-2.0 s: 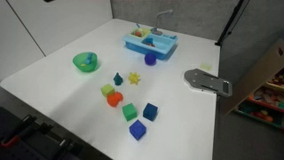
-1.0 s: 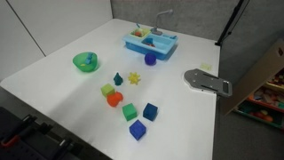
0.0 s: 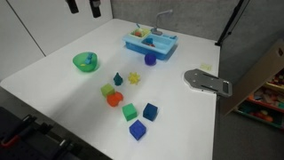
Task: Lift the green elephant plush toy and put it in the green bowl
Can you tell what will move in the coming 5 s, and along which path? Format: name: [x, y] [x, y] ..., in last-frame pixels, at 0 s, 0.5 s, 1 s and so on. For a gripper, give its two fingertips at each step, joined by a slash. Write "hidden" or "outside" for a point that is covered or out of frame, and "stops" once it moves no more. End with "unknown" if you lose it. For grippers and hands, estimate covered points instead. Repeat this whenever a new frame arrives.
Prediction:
dark green elephant plush toy: [118, 80] [118, 80] [118, 80] [118, 80] [118, 80] [118, 80] [118, 80] [118, 80] [118, 80] [118, 79] [115, 72]
gripper: [96, 18]/[76, 14] [110, 39]/[92, 34] [119, 56]/[103, 51] [119, 59]/[104, 54] [119, 61]/[104, 56] [123, 66]/[108, 62] [124, 71]/[109, 68] [124, 73]/[110, 71] [125, 77]/[112, 75] [123, 78]/[116, 77] [117, 71]/[115, 70]

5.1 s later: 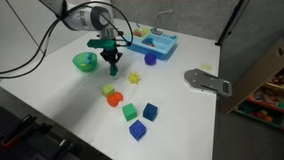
dark green elephant plush toy: [114, 70] [107, 60] [105, 57] [102, 56] [95, 54] [88, 52] [84, 55] [84, 62] stops
gripper: [115, 68]/[113, 68] [108, 57]/[106, 57] [106, 55]/[104, 55] [104, 54]/[103, 54] [97, 50]/[95, 50] [89, 50]/[88, 50] [83, 51]/[81, 51] [86, 51]/[77, 51] [91, 42]/[77, 43] [93, 33]/[80, 32] [89, 23]/[76, 20]

